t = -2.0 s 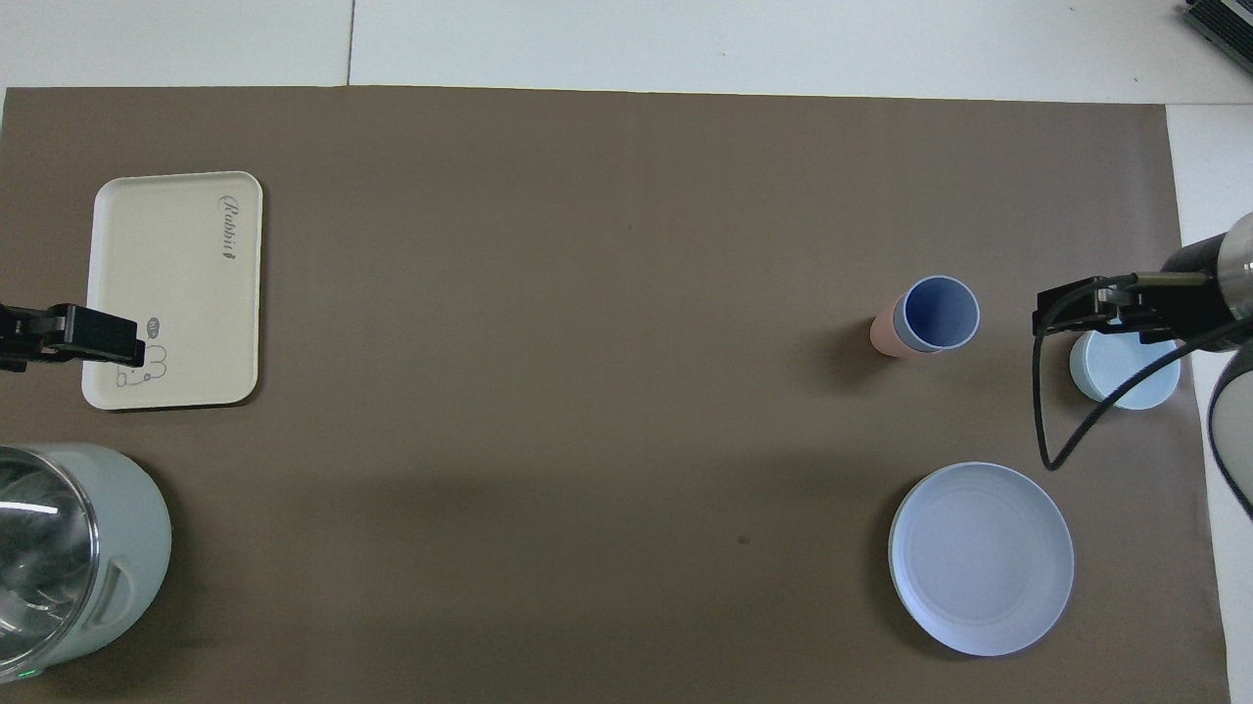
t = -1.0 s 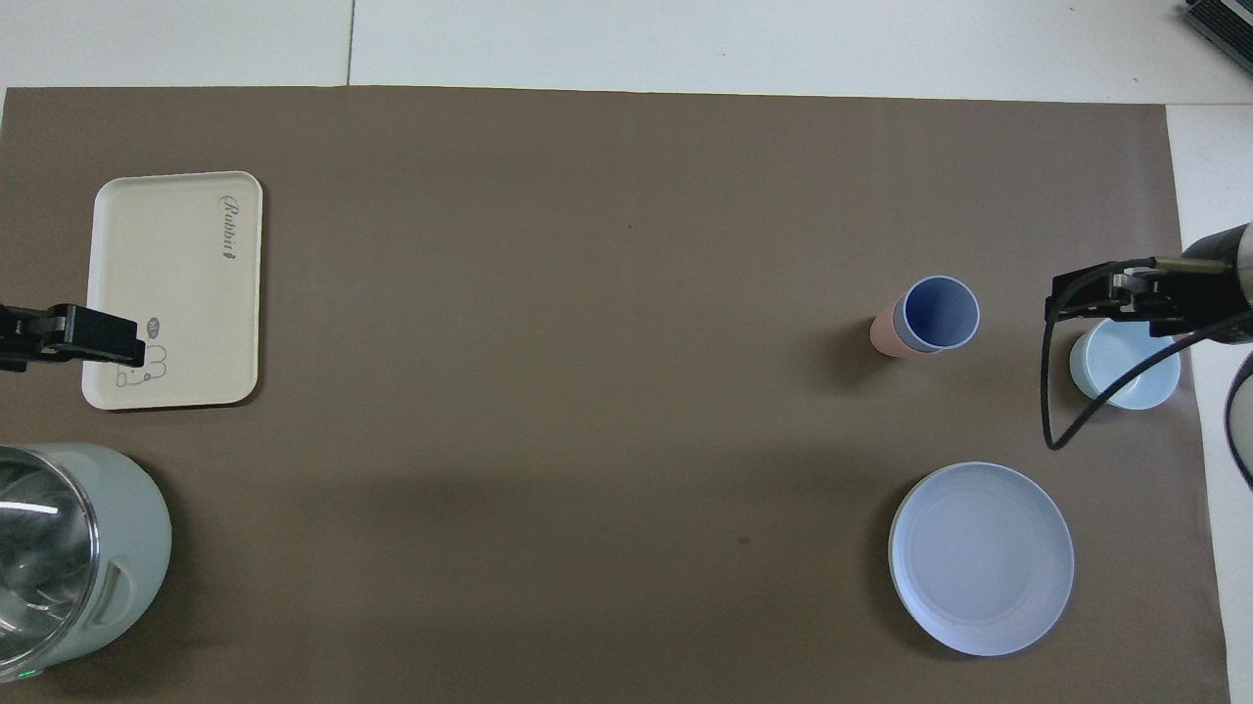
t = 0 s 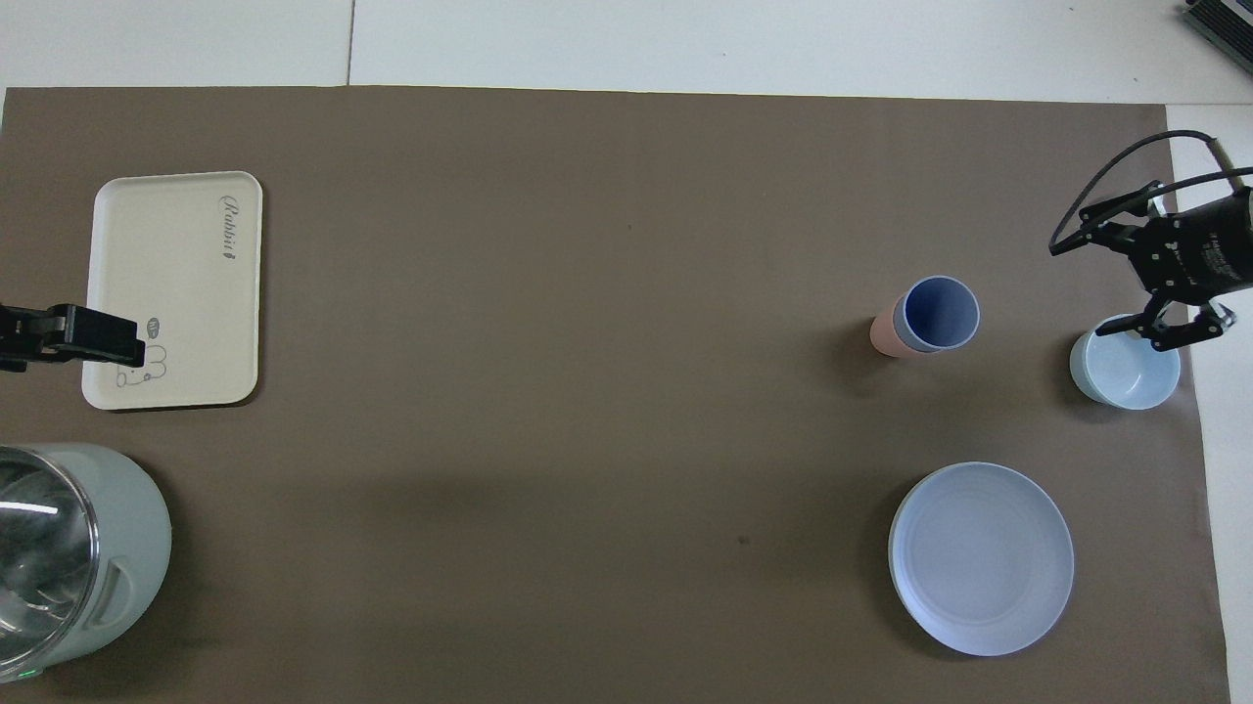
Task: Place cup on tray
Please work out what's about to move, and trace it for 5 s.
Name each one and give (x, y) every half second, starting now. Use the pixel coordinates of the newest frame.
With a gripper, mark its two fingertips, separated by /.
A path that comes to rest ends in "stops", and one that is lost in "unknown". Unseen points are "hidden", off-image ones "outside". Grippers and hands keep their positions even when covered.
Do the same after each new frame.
blue cup: (926, 319) (926, 319) (926, 319) (926, 319) (926, 319) (917, 322) (894, 329) (847, 327) (783, 317) (704, 310) (645, 302)
pink cup: (906, 327) (906, 327) (906, 327) (906, 327) (906, 327) (903, 327) (891, 327) (851, 323) (791, 316) (716, 312) (660, 307)
robot's left gripper: (141, 352)/(32, 357) (141, 352)/(32, 357) (141, 352)/(32, 357) (141, 352)/(32, 357) (141, 352)/(32, 357) (141, 352)/(32, 357) (147, 336)/(39, 339) (152, 337)/(44, 335) (236, 312)/(144, 332) (515, 277)/(430, 320) (573, 268)/(507, 303)
robot's right gripper: (1108, 324)/(1065, 251) (1033, 315)/(1005, 246) (984, 322)/(963, 258) (940, 348)/(920, 286) (928, 352)/(910, 289) (911, 363)/(893, 300) (878, 363)/(864, 309) (840, 361)/(824, 303) (768, 359)/(754, 294) (663, 351)/(660, 282) (652, 349)/(650, 280)

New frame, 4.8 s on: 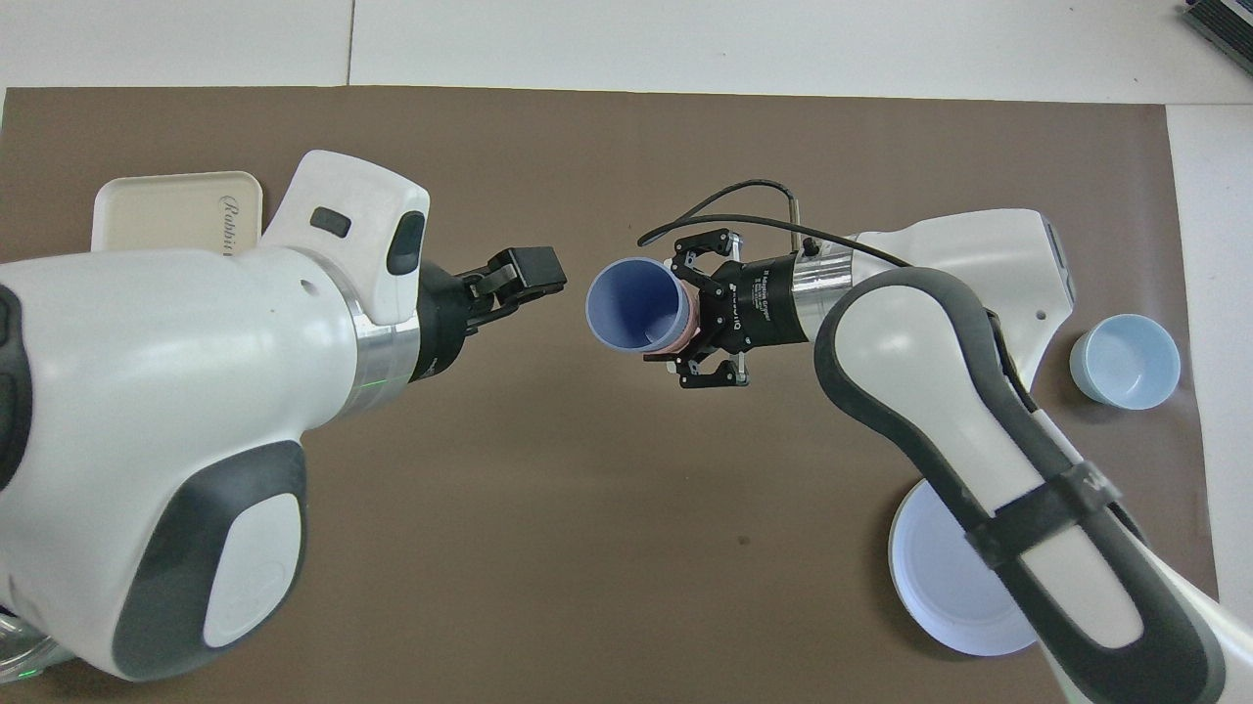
blue cup: (642, 307) (648, 297) (652, 295) (644, 286) (444, 262) (228, 252) (158, 267) (146, 283) (154, 293) stops
pink cup: (656, 311) (664, 303) (666, 301) (673, 293) (732, 254) (834, 250) (878, 291) (899, 305) (902, 311) stops
robot's left gripper: (555, 274)/(480, 315) (620, 270)/(558, 305) (623, 284)/(602, 295) (609, 287)/(604, 290) (419, 277)/(413, 281) (172, 255)/(167, 257) (86, 271)/(83, 273) (116, 291)/(112, 293) (115, 259)/(57, 282) (161, 283)/(69, 283) (266, 338)/(172, 325)
robot's right gripper: (650, 352)/(648, 284) (654, 343)/(654, 274) (655, 342)/(654, 273) (658, 333)/(660, 265) (679, 312)/(687, 244) (799, 291)/(810, 228) (855, 328)/(861, 270) (877, 337)/(883, 282) (873, 341)/(877, 286) (876, 352)/(880, 285) (901, 348)/(906, 281)

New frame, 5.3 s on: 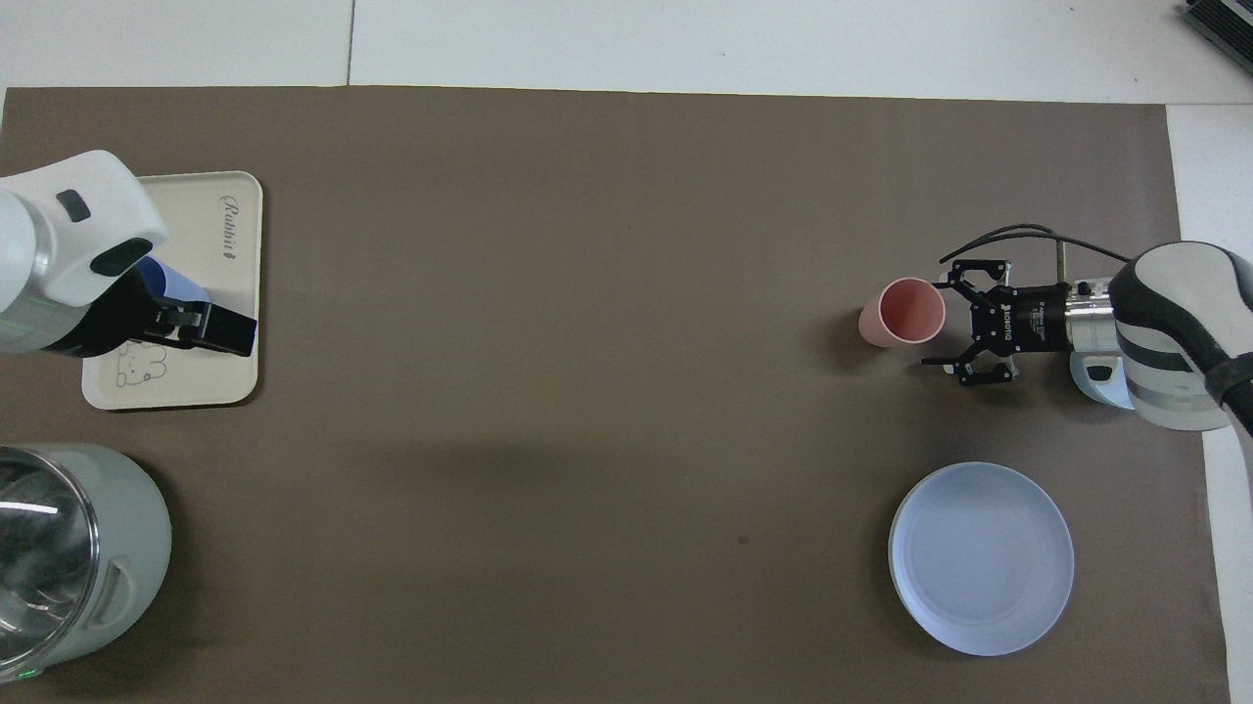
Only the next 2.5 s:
robot's left gripper: (223, 338)/(118, 328) (157, 325)/(46, 321) (160, 325)/(50, 322) (159, 330)/(49, 326) stops
robot's right gripper: (938, 360)/(928, 294) (1007, 372)/(958, 319) (1034, 378)/(954, 356) (1073, 334)/(975, 328) (1128, 311)/(1020, 314) (1183, 308)/(1073, 305)

